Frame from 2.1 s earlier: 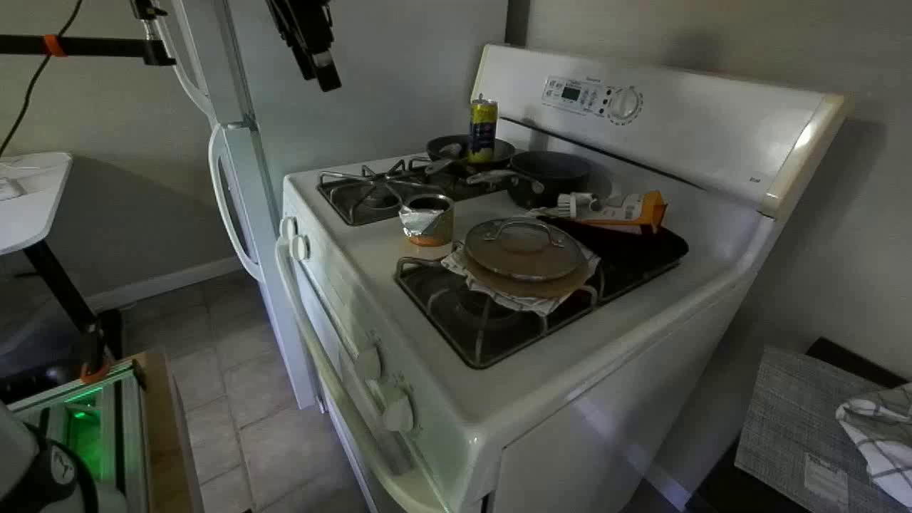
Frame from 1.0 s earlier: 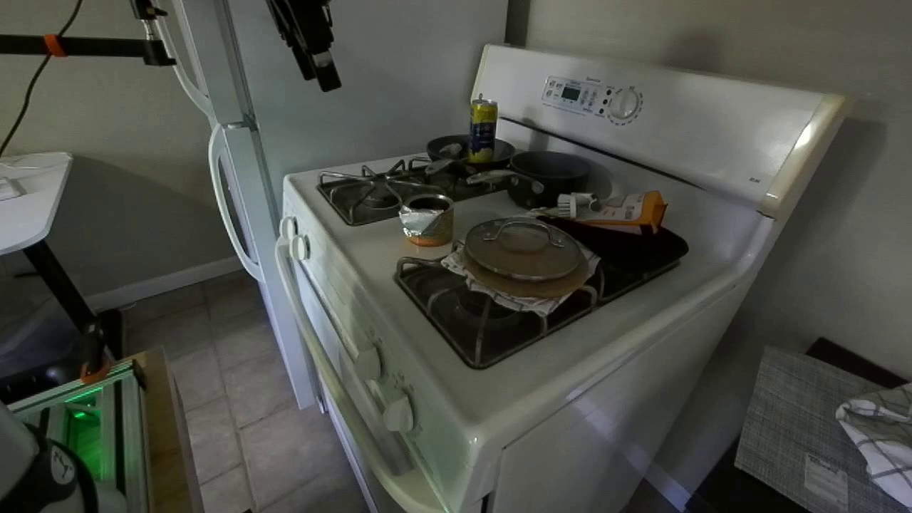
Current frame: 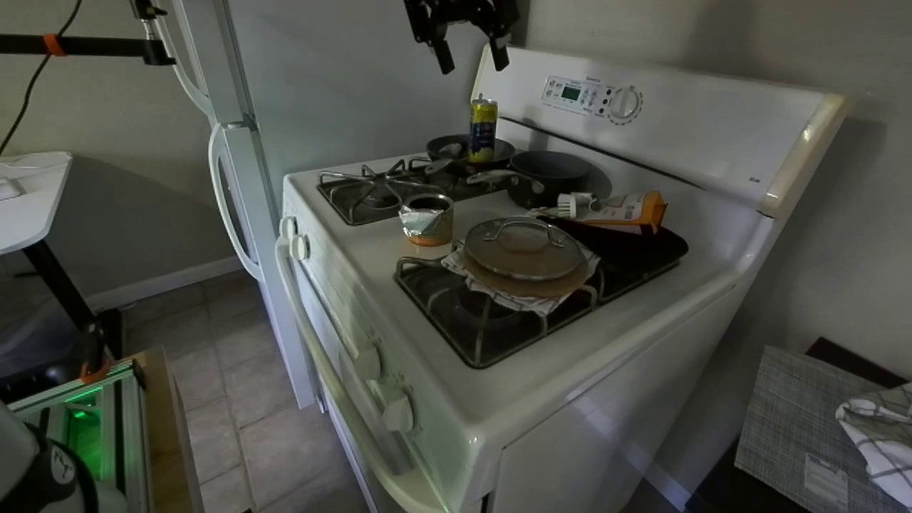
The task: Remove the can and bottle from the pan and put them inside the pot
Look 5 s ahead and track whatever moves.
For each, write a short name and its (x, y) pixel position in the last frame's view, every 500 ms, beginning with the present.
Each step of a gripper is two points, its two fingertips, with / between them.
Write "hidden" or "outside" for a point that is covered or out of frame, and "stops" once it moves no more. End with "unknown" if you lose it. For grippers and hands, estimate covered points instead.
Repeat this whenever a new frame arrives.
gripper: (502, 68)/(452, 73) (510, 61)/(459, 67) (519, 66)/(467, 71) (536, 83)/(487, 88) (528, 63)/(480, 70) (524, 68)/(478, 73) (489, 84)/(451, 84) (498, 107)/(458, 104) (502, 105)/(463, 104) (503, 114)/(466, 113) (497, 117)/(471, 116)

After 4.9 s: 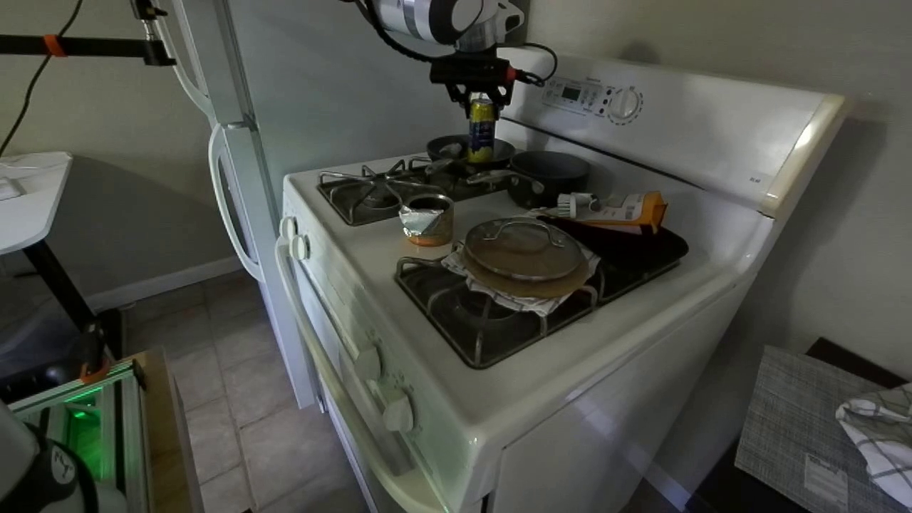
yellow and blue spray can: (482, 131) (506, 105) (530, 80) (546, 113) (543, 134) (540, 154) (537, 160) stops
gripper: (497, 117)/(472, 116) (498, 101)/(472, 101) (548, 59)/(520, 62) (562, 95)/(536, 95) (559, 115)/(534, 113) (557, 141)/(532, 137) (554, 144)/(528, 139) (558, 118)/(521, 114) (485, 76)/(446, 75) (478, 101)/(439, 100) (472, 140)/(436, 139)

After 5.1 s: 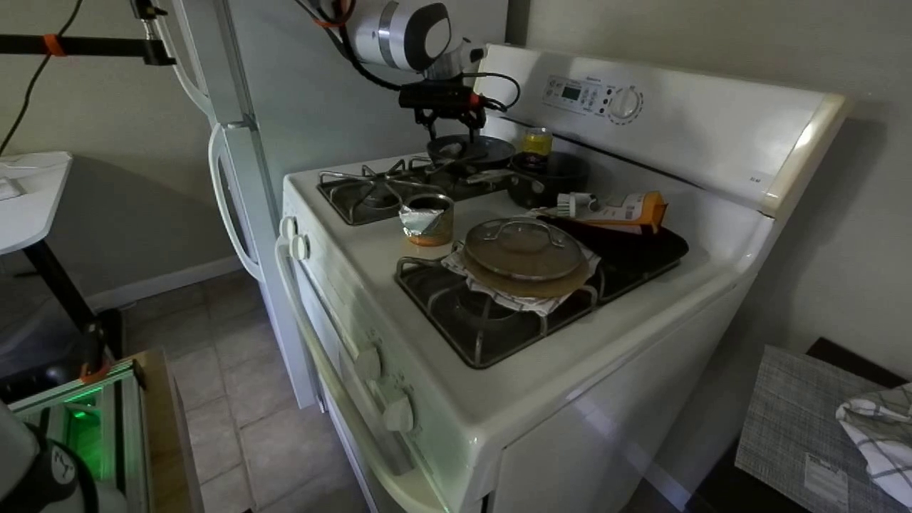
small clear bottle with dark cap: (453, 150) (453, 150) (453, 150) (455, 148) (480, 93) (538, 64) (566, 86) (575, 126) (559, 149) (554, 157) (553, 161)
gripper: (472, 140)/(436, 138) (469, 143)/(440, 142) (473, 151)/(446, 150) (466, 157)/(448, 156) (490, 95)/(471, 95) (552, 60)/(532, 60) (585, 89)/(567, 87) (585, 134)/(568, 131) (563, 157)/(547, 154) stops

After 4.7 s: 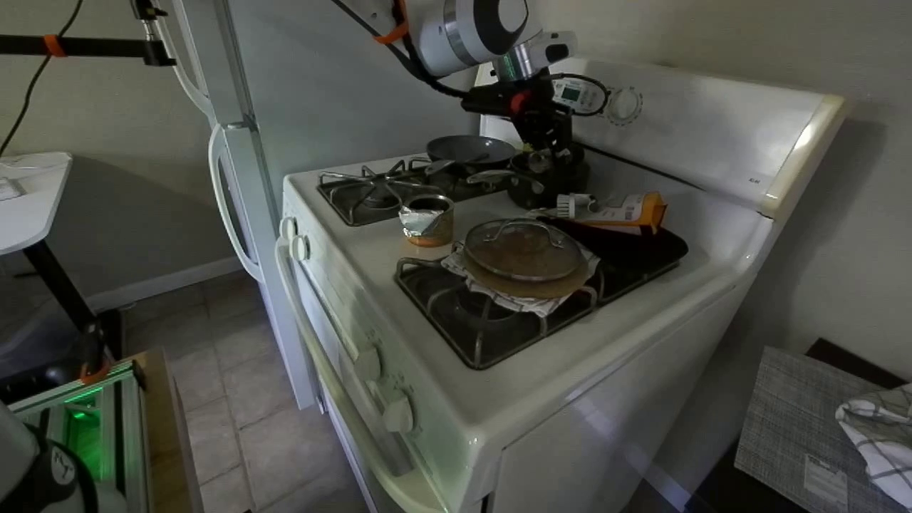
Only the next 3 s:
gripper: (562, 165)/(546, 161) (557, 166)/(542, 163) (558, 172)/(543, 169) (559, 177)/(544, 174) (548, 198)/(534, 195) (555, 186)/(534, 181) (559, 124)/(531, 116)

